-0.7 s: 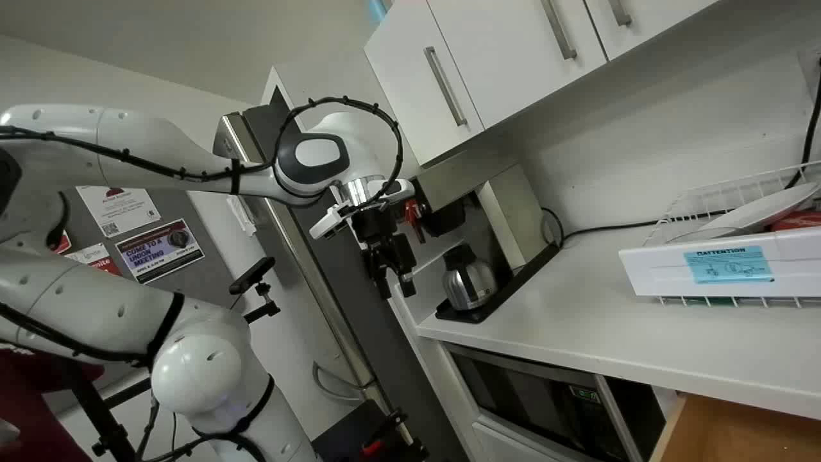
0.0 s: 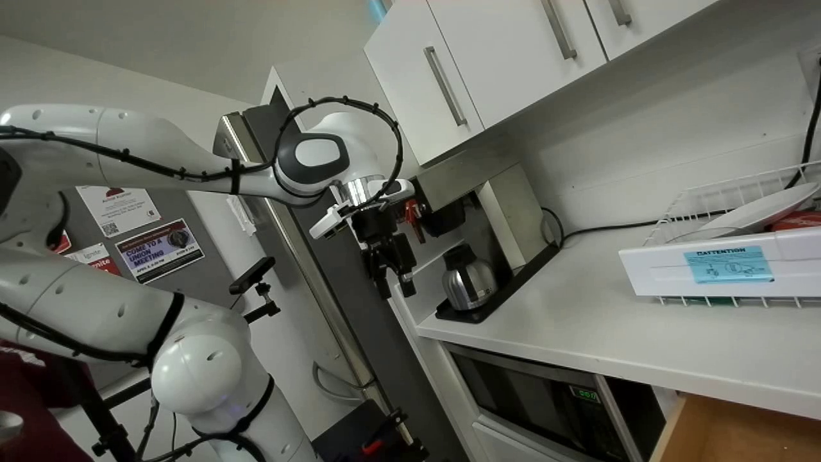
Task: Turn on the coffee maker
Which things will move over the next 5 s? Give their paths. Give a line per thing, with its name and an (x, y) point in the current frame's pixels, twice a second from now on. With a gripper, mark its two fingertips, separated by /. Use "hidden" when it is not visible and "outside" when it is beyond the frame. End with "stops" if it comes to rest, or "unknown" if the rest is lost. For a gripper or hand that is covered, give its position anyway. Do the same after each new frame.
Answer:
gripper: (412, 295)/(389, 298) (408, 269)/(385, 272) (379, 234)/(358, 238) (378, 234)/(357, 239) (373, 225)/(354, 232) (363, 224)/(352, 230) (383, 217)/(381, 218) (392, 212)/(391, 212) stops

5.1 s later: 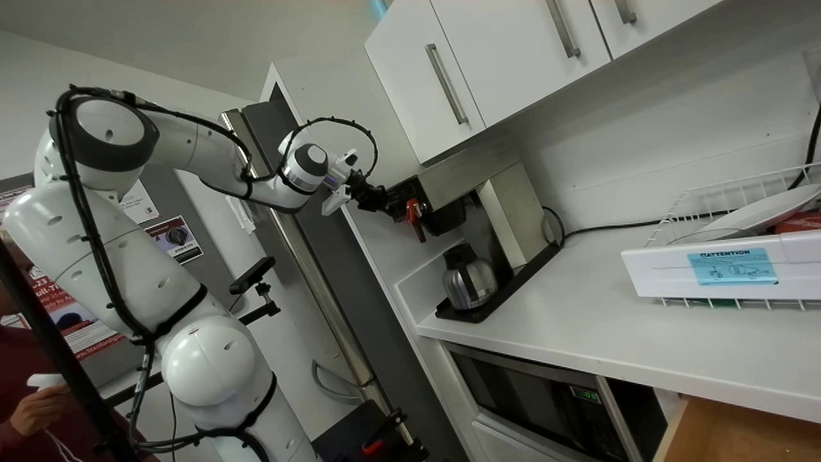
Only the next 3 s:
gripper: (393, 213)/(393, 213) (396, 213)/(395, 213) (396, 213)/(396, 213) (396, 211)/(395, 211) (393, 208)/(392, 208) (366, 209)/(366, 209) (344, 204)/(344, 204)

